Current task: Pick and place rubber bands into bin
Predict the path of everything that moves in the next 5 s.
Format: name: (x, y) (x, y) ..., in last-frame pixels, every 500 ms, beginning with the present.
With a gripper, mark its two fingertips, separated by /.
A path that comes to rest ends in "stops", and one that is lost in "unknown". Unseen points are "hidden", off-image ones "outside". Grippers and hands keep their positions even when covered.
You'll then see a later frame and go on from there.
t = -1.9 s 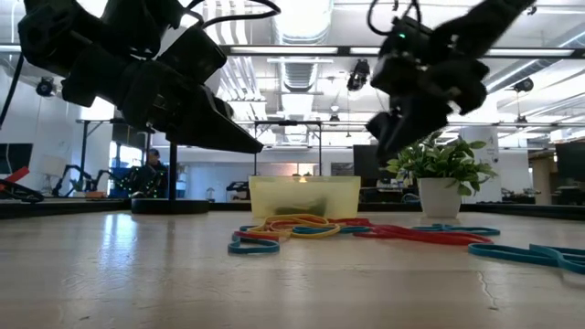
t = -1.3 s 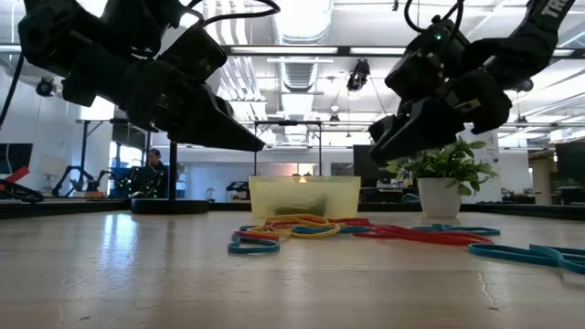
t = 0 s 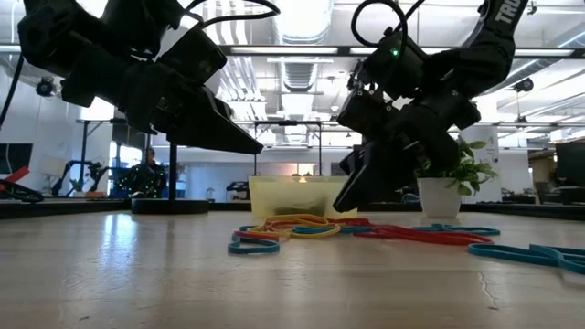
red rubber band: (346, 222) (346, 222) (346, 222) (346, 221) (347, 221) (347, 221) (347, 221) (347, 221) (342, 216) (334, 190) (325, 136)
red rubber band: (428, 236) (428, 236) (425, 235) (413, 233) stops
robot's right gripper: (340, 209)/(336, 210) (343, 217)/(340, 217) (345, 224)/(342, 224) (347, 228)/(346, 226) (350, 224)/(348, 223) (355, 215)/(354, 214) (357, 215)/(355, 215) (354, 228)/(352, 228) (353, 226)/(353, 226) (343, 178)/(343, 178) (330, 84)/(330, 84)

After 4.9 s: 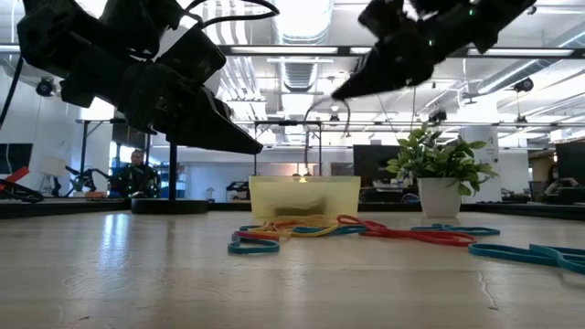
red rubber band: (326, 133) (318, 152) (309, 171) (302, 188) (302, 197) (302, 207) stops
robot's right gripper: (332, 99)/(332, 99) (321, 77)/(321, 77) (299, 130)/(299, 130) (306, 169)/(306, 169) (317, 154)/(315, 158) (382, 184)/(371, 189) (369, 163)/(356, 169) (350, 186)/(346, 190) (351, 193)/(349, 194) (355, 221)/(353, 221) (356, 229)/(353, 229)

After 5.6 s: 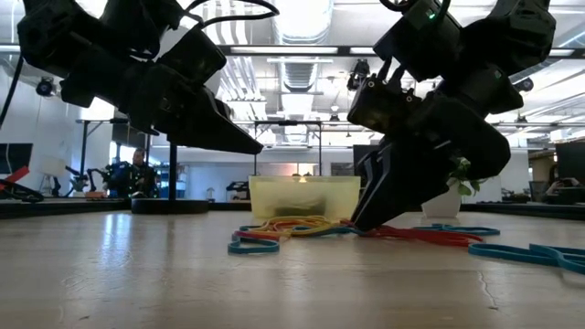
red rubber band: (416, 234) (415, 234) (414, 233) (414, 233) (414, 233) (414, 232) (413, 231) (409, 223) (384, 168) (350, 99) (331, 110)
robot's right gripper: (359, 228)/(354, 228) (351, 220)/(347, 220) (346, 220)/(341, 219) (346, 225)/(343, 224) (346, 207)/(343, 206) (357, 227)/(353, 225) (355, 226)/(353, 225) (348, 205)/(348, 205) (344, 121)/(344, 121) (336, 34)/(336, 34) (318, 55)/(318, 55)

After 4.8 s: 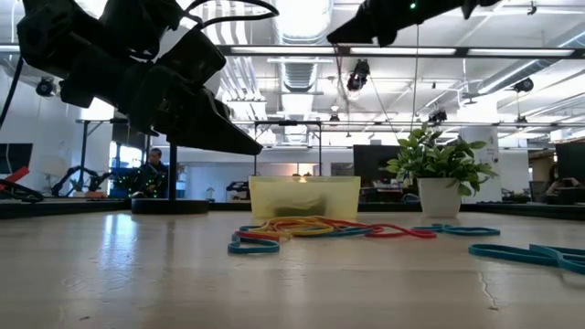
red rubber band: (343, 90) (313, 140) (300, 183) (300, 206) stops
robot's left gripper: (261, 152)/(258, 151) (260, 153)/(257, 152) (260, 153)/(257, 152) (253, 163)/(248, 161) (253, 175)/(250, 175) (279, 184)/(275, 185) (301, 217)/(299, 222) (298, 219)/(298, 220) (300, 216)/(299, 219) (297, 219)/(295, 223) (299, 218)/(299, 218)
robot's right gripper: (327, 40)/(327, 40) (300, 99)/(300, 99) (290, 139)/(291, 140) (323, 129)/(316, 138) (393, 127)/(372, 139) (436, 116)/(412, 128) (449, 109)/(425, 122) (449, 113)/(428, 124) (448, 114)/(429, 124) stops

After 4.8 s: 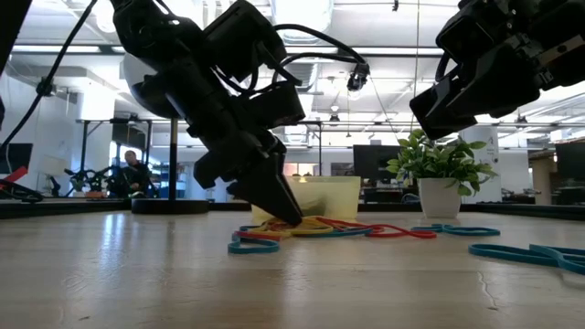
yellow rubber band: (296, 223) (300, 208) (312, 146) (322, 95) (331, 48) (325, 79) (318, 122) (311, 181) (309, 203) (309, 203) hidden
red rubber band: (276, 230) (283, 226) (301, 199) (317, 171) (332, 143) (299, 197) (274, 237) stops
yellow rubber band: (285, 227) (291, 220) (298, 207) (313, 195) (329, 183) (328, 205) (327, 222) stops
robot's left gripper: (298, 218)/(297, 221) (306, 198)/(306, 198) (320, 110)/(320, 110) (325, 55)/(325, 55) outside (342, 5)/(342, 5) (330, 85)/(330, 85) (322, 137)/(322, 137) (321, 137)/(325, 139) (293, 173)/(291, 173) (313, 175)/(309, 174)
robot's right gripper: (445, 115)/(430, 122) (444, 116)/(432, 122) (446, 120)/(435, 125) (446, 120)/(434, 125) (447, 123)/(437, 127) (446, 123)/(437, 127) (446, 123)/(437, 127) (447, 123)/(437, 127) (447, 123)/(436, 127) (450, 135)/(440, 139) (449, 134)/(440, 137)

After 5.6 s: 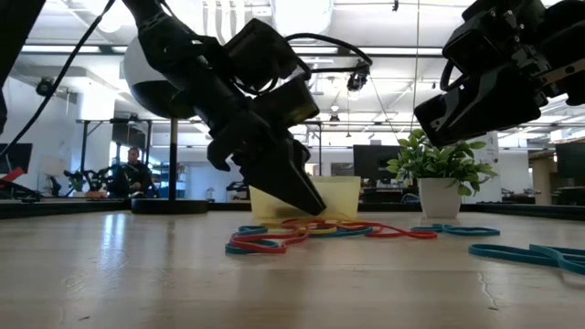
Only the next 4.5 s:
red rubber band: (274, 237) (275, 237) (277, 236) (301, 194) (312, 185) (315, 188) (317, 192) (320, 206) (324, 234) (324, 234)
yellow rubber band: (327, 222) (327, 223) (327, 221) (338, 172) (326, 161) (329, 168) (335, 178) (334, 196) (338, 226) (338, 226)
robot's left gripper: (322, 211)/(318, 211) (319, 219)/(315, 219) (317, 219)/(317, 219) (335, 134)/(335, 134) (333, 122)/(333, 122) (346, 95)/(346, 95) (342, 131)/(342, 131) (339, 138)/(338, 138) (338, 156)/(334, 153) (340, 214)/(336, 213)

